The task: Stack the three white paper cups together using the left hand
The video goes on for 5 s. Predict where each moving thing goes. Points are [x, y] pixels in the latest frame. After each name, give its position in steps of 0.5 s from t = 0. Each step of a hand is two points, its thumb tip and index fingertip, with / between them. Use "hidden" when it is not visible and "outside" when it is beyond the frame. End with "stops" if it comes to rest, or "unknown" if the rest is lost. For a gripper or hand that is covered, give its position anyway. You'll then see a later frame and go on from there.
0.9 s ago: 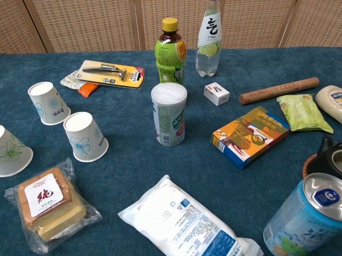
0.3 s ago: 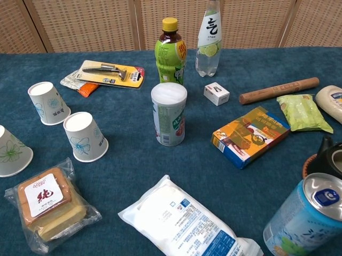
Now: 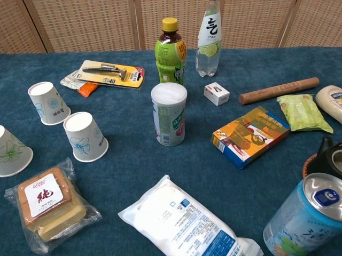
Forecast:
white paper cup with green flower: [7, 150] [7, 150] [7, 150] [7, 150] [8, 150] [3, 103] [4, 58] [17, 62] [26, 72] [44, 94] [48, 99]
left robot hand: outside outside [0, 136]/[2, 100] [0, 148]/[20, 114] [0, 153]/[15, 133] [0, 105]/[5, 84] [0, 62]/[1, 40] [8, 68]/[19, 45] [15, 80]/[33, 55] [15, 81]/[40, 53] [16, 91]/[42, 63]

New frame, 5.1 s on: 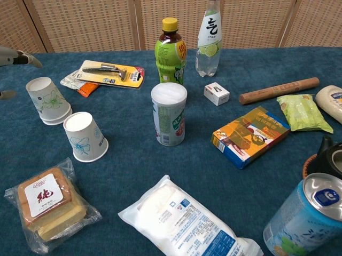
white paper cup with green flower: [48, 99] [48, 100] [50, 95] [59, 68] [50, 78] [64, 97] [70, 113] [83, 132] stops
white paper cup with blue flower: [49, 103] [49, 103] [51, 98] [61, 71] [52, 81] [66, 100] [72, 116] [84, 134] stops
left robot hand: [16, 93]/[42, 66] [29, 103]/[50, 79] [33, 96]/[49, 75] [39, 68]/[56, 42] [27, 75]/[52, 51] [42, 94]/[68, 71] [49, 110]/[76, 88] [46, 108]/[84, 77] [3, 81]/[44, 39] outside outside

